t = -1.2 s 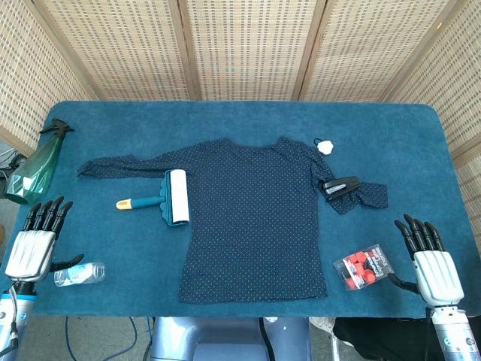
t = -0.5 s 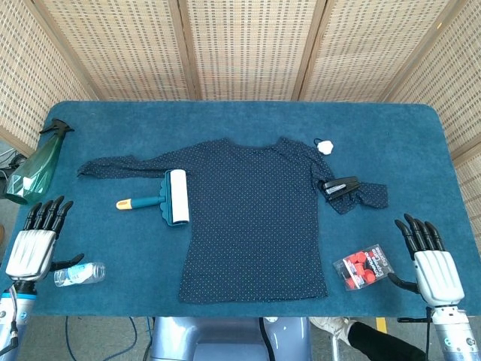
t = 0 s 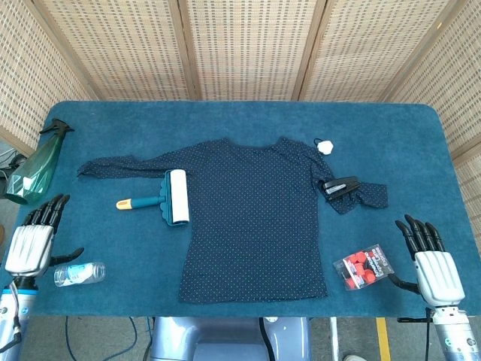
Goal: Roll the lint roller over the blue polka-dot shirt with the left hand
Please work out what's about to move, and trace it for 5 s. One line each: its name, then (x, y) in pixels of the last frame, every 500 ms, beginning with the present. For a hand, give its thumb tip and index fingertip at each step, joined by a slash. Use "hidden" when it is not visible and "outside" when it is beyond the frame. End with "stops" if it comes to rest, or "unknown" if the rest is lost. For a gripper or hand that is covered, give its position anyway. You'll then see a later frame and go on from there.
teal lint roller: (163, 199) (163, 199) (163, 199) (163, 199) (163, 199) (164, 195) (178, 194) (192, 200) (203, 204) (225, 207) (237, 211)
left robot hand: (83, 249)/(69, 196) (101, 225)/(96, 196) (118, 208)/(117, 185) (131, 211)/(130, 189) (140, 211)/(139, 194) (144, 207)/(143, 194) (156, 206)/(155, 193) (169, 209)/(171, 195) (180, 211)/(183, 198) (202, 214)/(207, 200) (213, 218)/(220, 204)
right robot hand: (389, 275)/(396, 221) (390, 274)/(397, 220) (392, 272)/(399, 219) (393, 272)/(401, 219) (395, 272)/(403, 219) (395, 272)/(404, 218) (399, 270)/(409, 218) (404, 268)/(415, 217) stops

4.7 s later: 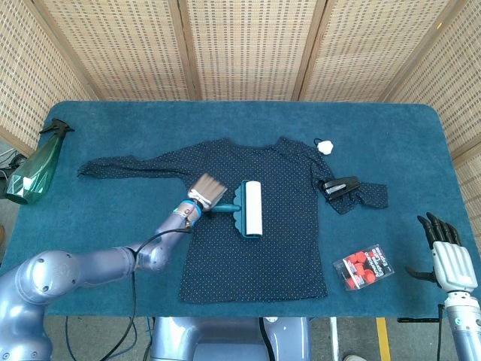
teal lint roller: (238, 208) (236, 214) (195, 209) (193, 210) (204, 210) (230, 210) (234, 210) (203, 207) (169, 203) (158, 208) (158, 208)
left robot hand: (213, 215)/(220, 202) (213, 220)/(220, 206) (171, 215)/(177, 201) (170, 217)/(176, 202) (181, 217)/(188, 203) (209, 218)/(216, 203) (213, 218)/(220, 203) (181, 215)/(187, 199) (146, 213)/(153, 191) (131, 218)/(146, 172) (111, 234)/(111, 185)
right robot hand: (406, 267)/(418, 216) (405, 268)/(418, 216) (400, 271)/(410, 219) (399, 271)/(408, 219) (400, 271)/(410, 219) (403, 270)/(414, 218) (402, 270)/(413, 219) (396, 274)/(405, 221) (389, 279)/(393, 225) (388, 277)/(393, 225) (395, 273)/(403, 220)

